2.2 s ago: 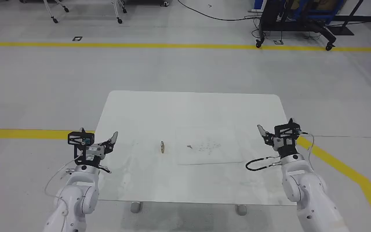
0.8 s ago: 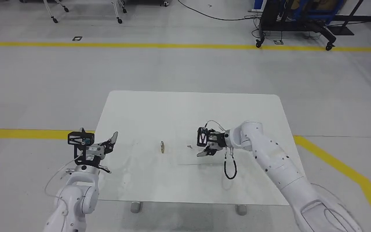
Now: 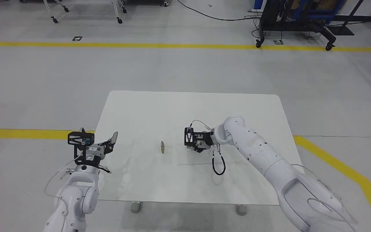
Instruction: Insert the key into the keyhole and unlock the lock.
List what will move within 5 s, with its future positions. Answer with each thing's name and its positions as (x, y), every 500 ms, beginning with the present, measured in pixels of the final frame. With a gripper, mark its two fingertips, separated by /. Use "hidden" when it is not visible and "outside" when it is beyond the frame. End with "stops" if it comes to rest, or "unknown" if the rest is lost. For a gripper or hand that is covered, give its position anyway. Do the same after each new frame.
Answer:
small silver key: (190, 147) (189, 143) (190, 143) (193, 141) (195, 138) (195, 137) (195, 134) (188, 131) (179, 132) (177, 128) (175, 129)
white sheet of paper: (208, 145) (208, 143) (208, 142) (209, 140) (214, 146) (219, 153) stops
robot's left gripper: (83, 129)/(120, 133) (83, 129)/(120, 133) (105, 126)/(142, 140) (156, 120)/(180, 147) (168, 120)/(188, 146) (164, 113)/(186, 137) (124, 122)/(157, 136) (136, 120)/(164, 136) (163, 127)/(170, 141) (169, 129)/(172, 136) (167, 129)/(172, 139)
robot's right gripper: (187, 149)/(187, 145) (188, 144)/(188, 143) (185, 144)/(185, 144) (194, 142)/(194, 142) (193, 139)/(193, 139) (195, 137)/(195, 137) (192, 129)/(193, 129) (191, 130)/(191, 130) (183, 123)/(183, 123) stops

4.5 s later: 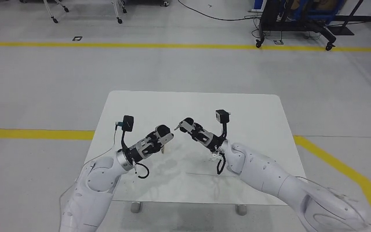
small silver key: (177, 128) (175, 129) (174, 130) (173, 130) (172, 130) (172, 130) (172, 130) (170, 130) (172, 137) (181, 148) (183, 149)
robot's left gripper: (169, 129)/(172, 136) (167, 129)/(172, 139) (167, 130)/(172, 143) (172, 133)/(173, 133) (172, 132)/(172, 132) (169, 130)/(169, 130) (169, 130)/(169, 131) (165, 128)/(165, 128) (170, 138)/(170, 138) (180, 146)/(180, 146) (182, 147)/(182, 147)
robot's right gripper: (181, 122)/(181, 122) (181, 122)/(181, 122) (175, 126)/(175, 126) (176, 125)/(175, 125) (175, 127)/(175, 127) (175, 128)/(175, 128) (174, 128)/(174, 128) (179, 129)/(174, 126) (181, 146)/(187, 134) (183, 150)/(185, 145) (182, 149)/(182, 149)

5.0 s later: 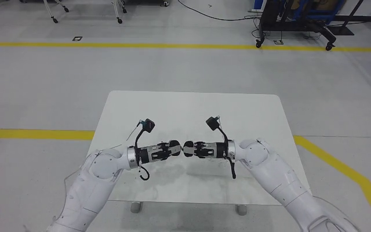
small silver key: (183, 149) (200, 137) (207, 132) (207, 132) (207, 132) (207, 132) (207, 132) (192, 134) (166, 137) (176, 130) (182, 125)
brass padlock: (162, 147) (162, 147) (162, 147) (162, 147) (163, 147) (169, 140) (171, 137) (169, 133) (166, 126) (168, 130) (180, 145)
robot's left gripper: (182, 147)/(182, 147) (162, 137)/(170, 143) (150, 142)/(175, 153) (157, 141)/(172, 147) (164, 143)/(166, 143) (171, 137)/(171, 137) (170, 135)/(170, 135) (162, 127)/(161, 127) (164, 128)/(163, 128) (167, 131)/(167, 131) (179, 142)/(179, 142)
robot's right gripper: (182, 149)/(182, 149) (200, 137)/(200, 137) (207, 133)/(207, 133) (207, 133)/(207, 133) (207, 133)/(207, 133) (207, 133)/(207, 133) (207, 133)/(207, 133) (188, 134)/(188, 134) (165, 139)/(165, 138) (175, 130)/(175, 130) (183, 127)/(183, 127)

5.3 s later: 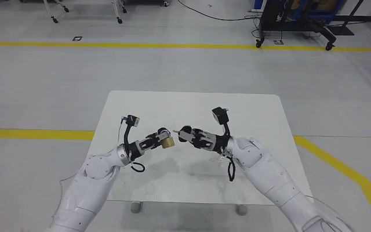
small silver key: (177, 132) (179, 133) (190, 132) (177, 136) (175, 136) (176, 132) (176, 130) (175, 130) (175, 132) (176, 134) (177, 135)
brass padlock: (167, 140) (169, 140) (170, 134) (169, 129) (169, 128) (167, 126) (167, 126) (167, 127) (168, 128) stops
robot's left gripper: (170, 132)/(170, 132) (171, 132)/(171, 132) (172, 127)/(172, 127) (171, 122)/(171, 122) stops
robot's right gripper: (178, 133)/(178, 133) (179, 134)/(179, 134) (191, 133)/(191, 133) (178, 136)/(178, 136) (176, 134)/(176, 134) (176, 130)/(177, 130) (176, 128)/(176, 128) (177, 127)/(177, 127) (173, 134)/(174, 134) (173, 137)/(173, 137) (174, 137)/(174, 137)

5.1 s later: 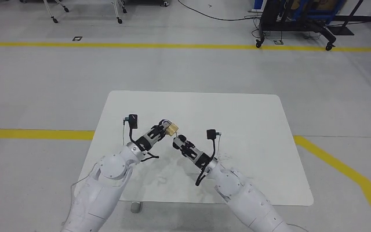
brass padlock: (170, 128) (169, 129) (171, 130) (171, 130) (171, 130) (172, 132) (173, 133) (174, 135) (172, 132) (171, 131) (170, 130)
robot's left gripper: (171, 121)/(171, 121) (170, 121)/(170, 121) (171, 123)/(171, 122) (172, 123)/(172, 123) (172, 123)/(172, 123) (173, 125)/(173, 125) (175, 127)/(175, 127) (177, 129)/(177, 129) (171, 124)/(171, 123) stops
robot's right gripper: (174, 138)/(174, 138) (171, 142)/(171, 142) (172, 142)/(172, 142) (172, 142)/(172, 142) (172, 144)/(172, 144) (173, 145)/(173, 145) (173, 145)/(173, 145) (174, 143)/(175, 142) (185, 139)/(185, 138) (182, 152)/(176, 141) (174, 135)/(174, 135)

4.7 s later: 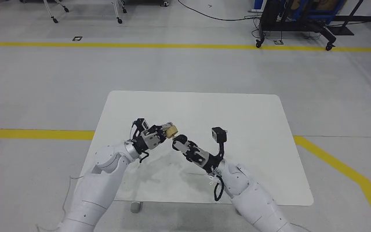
small silver key: (174, 137) (174, 137) (174, 138) (176, 140) (177, 142) (180, 144) (184, 146) (190, 151) (196, 157) stops
brass padlock: (170, 130) (170, 130) (170, 130) (172, 132) (173, 133) (176, 135) (178, 137) (185, 144) (193, 150) stops
robot's left gripper: (173, 124)/(173, 124) (173, 122)/(173, 122) (174, 123)/(174, 123) (175, 124)/(175, 123) (179, 128)/(179, 127) (179, 129)/(179, 129) (178, 128)/(178, 128) (196, 146)/(196, 146) (185, 144)/(202, 140) (182, 136)/(187, 135) (162, 122)/(160, 127)
robot's right gripper: (175, 144)/(174, 139) (175, 135)/(175, 135) (177, 142)/(173, 143) (177, 141)/(174, 143) (174, 143)/(174, 143) (183, 144)/(183, 144) (223, 126)/(200, 137) (287, 124)/(244, 124) (287, 124)/(245, 124) (287, 124)/(245, 124) (326, 116)/(274, 107)

